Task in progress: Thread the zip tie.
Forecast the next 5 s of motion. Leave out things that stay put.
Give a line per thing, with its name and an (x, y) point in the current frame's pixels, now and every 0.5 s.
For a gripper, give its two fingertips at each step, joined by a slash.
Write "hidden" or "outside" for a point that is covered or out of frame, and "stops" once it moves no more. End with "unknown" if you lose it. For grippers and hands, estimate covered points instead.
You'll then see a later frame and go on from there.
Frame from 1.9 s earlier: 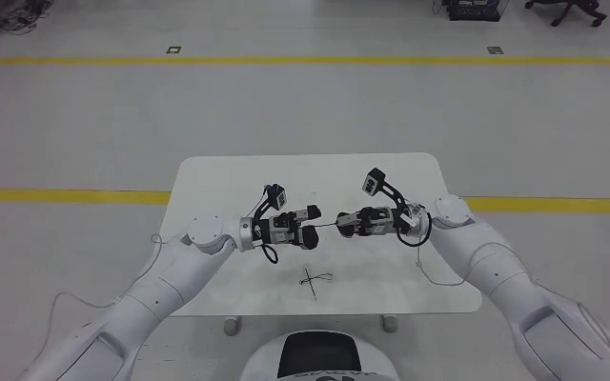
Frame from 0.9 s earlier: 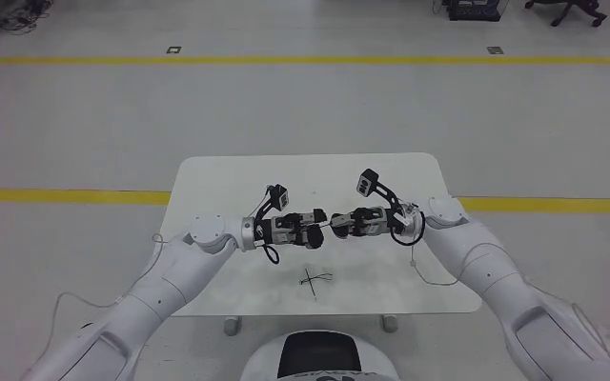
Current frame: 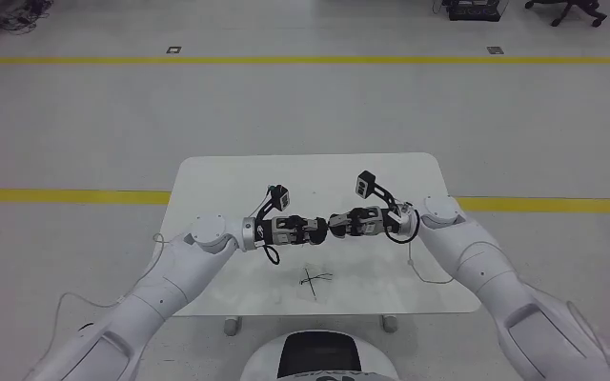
black zip tie: (315, 226) (315, 226) (315, 226) (315, 227) (312, 226) (302, 223) (296, 221) (294, 222) (280, 227) (270, 231) (270, 231)
robot's left gripper: (326, 229)/(327, 225) (326, 229)/(327, 226) (327, 229)/(327, 227) (326, 227)/(326, 225) (325, 226)/(325, 225) (309, 219)/(309, 219) (307, 219)/(307, 218) (307, 219)/(307, 218) (291, 223)/(291, 223) (280, 229)/(280, 228) (280, 229)/(280, 228)
robot's right gripper: (327, 223)/(327, 223) (327, 224)/(327, 224) (326, 224)/(326, 225) (326, 226)/(326, 226) (326, 225)/(326, 226) (342, 202)/(337, 234) (343, 201)/(338, 234) (343, 201)/(338, 234) (343, 201)/(338, 234) (343, 201)/(338, 234) (329, 216)/(345, 236)

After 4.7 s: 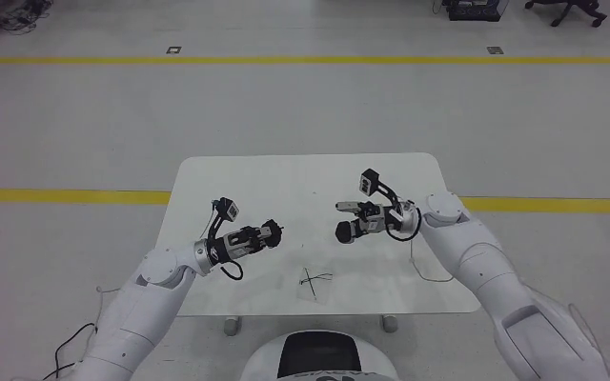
black zip tie: (270, 231) (270, 231) (270, 231) (270, 231) (270, 231) (264, 230) (251, 227) (237, 224) stops
robot's left gripper: (280, 229)/(280, 228) (280, 229)/(280, 228) (280, 229)/(280, 228) (280, 229)/(280, 228) (280, 229)/(280, 228) (280, 229)/(280, 228) (283, 227)/(283, 227) (247, 220)/(247, 220) stops
robot's right gripper: (338, 203)/(337, 235) (325, 231)/(348, 240) (321, 238)/(348, 239) (320, 252)/(354, 241) (317, 260)/(352, 238) (319, 269)/(351, 239) (316, 271)/(340, 233) (316, 271)/(340, 233) (319, 278)/(333, 233) (318, 283)/(328, 236) (311, 292)/(317, 243)

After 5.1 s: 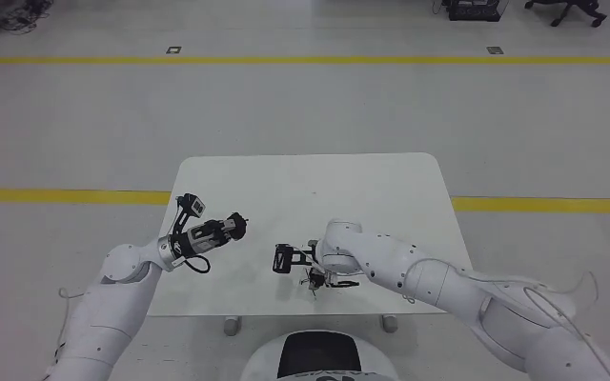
robot's right gripper: (311, 292)/(317, 243) (308, 296)/(315, 246) (310, 287)/(313, 259) (310, 288)/(313, 268) (312, 286)/(315, 273) (313, 287)/(316, 276) (314, 285)/(316, 276) (315, 283)/(317, 276) (315, 281)/(315, 280) (322, 280)/(322, 279) (332, 279)/(332, 278)

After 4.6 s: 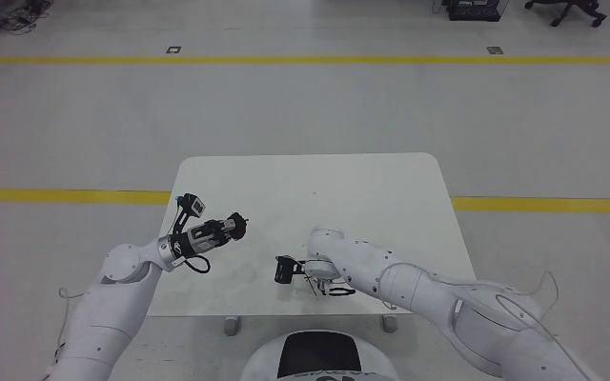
black zip tie: (235, 225) (235, 225) (235, 225) (235, 225) (235, 225) (235, 225) (235, 225) (235, 225) (235, 225) (241, 227) (247, 229)
black zip tie: (310, 282) hidden hidden hidden hidden hidden hidden hidden (340, 266) (334, 258) (326, 248)
robot's left gripper: (245, 221)/(245, 221) (245, 221)/(245, 221) (245, 221)/(245, 221) (245, 221)/(245, 221) (245, 221)/(245, 221) (245, 221)/(245, 221) (245, 221)/(245, 221) (245, 221)/(245, 221) (245, 221)/(245, 221) (252, 224)/(252, 223) (258, 227)/(258, 227)
robot's right gripper: (323, 279)/(323, 278) (332, 278)/(332, 277) (328, 275)/(328, 275) (327, 266)/(327, 266) (322, 265)/(322, 265) (324, 266)/(324, 266) (331, 270)/(331, 270) (334, 266)/(334, 266) (340, 262)/(340, 262) (330, 249)/(330, 249) (323, 245)/(323, 245)

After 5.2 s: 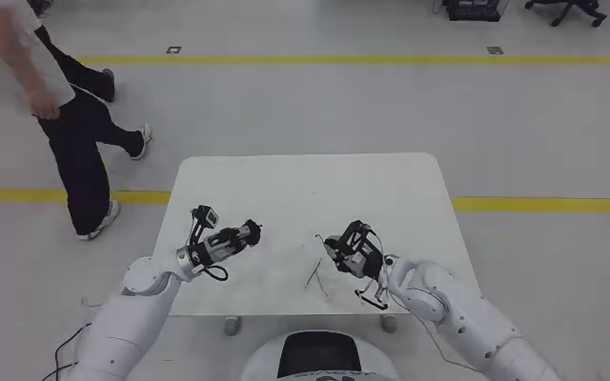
black zip tie: (250, 231) (259, 241) (269, 251) (278, 256) (286, 258) stops
black zip tie: (323, 244) (324, 237) (324, 231) (319, 231) (314, 233) (311, 234) (309, 235) stops
robot's left gripper: (259, 227)/(259, 227) (274, 245)/(274, 244) (280, 250)/(280, 250) (292, 256)/(292, 256) (294, 255)/(293, 254) stops
robot's right gripper: (323, 244)/(323, 244) (329, 227)/(330, 227) (323, 229)/(324, 229) (320, 229)/(321, 229) (314, 231)/(314, 231) (310, 233)/(311, 233) (309, 233)/(309, 233) stops

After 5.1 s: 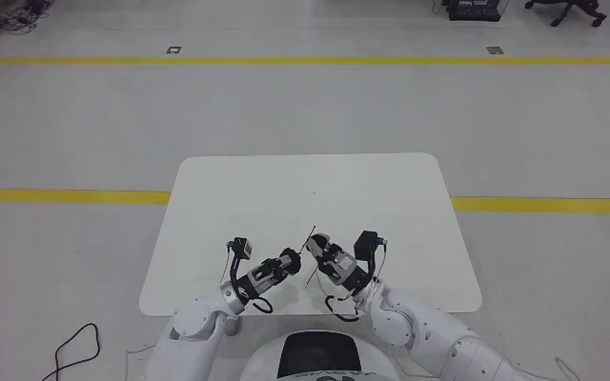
black zip tie: (289, 259) (290, 260) (291, 261) (289, 260) (285, 258) (281, 256) (276, 252) (271, 253) (273, 254) (283, 262) (292, 268)
black zip tie: (307, 239) (308, 240) (307, 241) (301, 242) (293, 243) (285, 243) (277, 236) (270, 237) (272, 238) (282, 246) (291, 251)
robot's left gripper: (298, 254)/(298, 254) (299, 255)/(299, 255) (300, 256)/(300, 255) (300, 256)/(300, 256) (296, 253)/(296, 253) (289, 250)/(289, 250) (285, 244)/(285, 244) (277, 247)/(277, 247) (279, 248)/(279, 248) (285, 250)/(285, 250) (299, 261)/(299, 261)
robot's right gripper: (307, 238)/(308, 237) (308, 239)/(308, 239) (307, 241)/(308, 240) (304, 243)/(304, 243) (304, 254)/(326, 232) (315, 255)/(336, 232) (310, 253)/(329, 234) (312, 244)/(321, 246) (343, 244)/(330, 262) (343, 244)/(329, 262) (341, 241)/(319, 269)

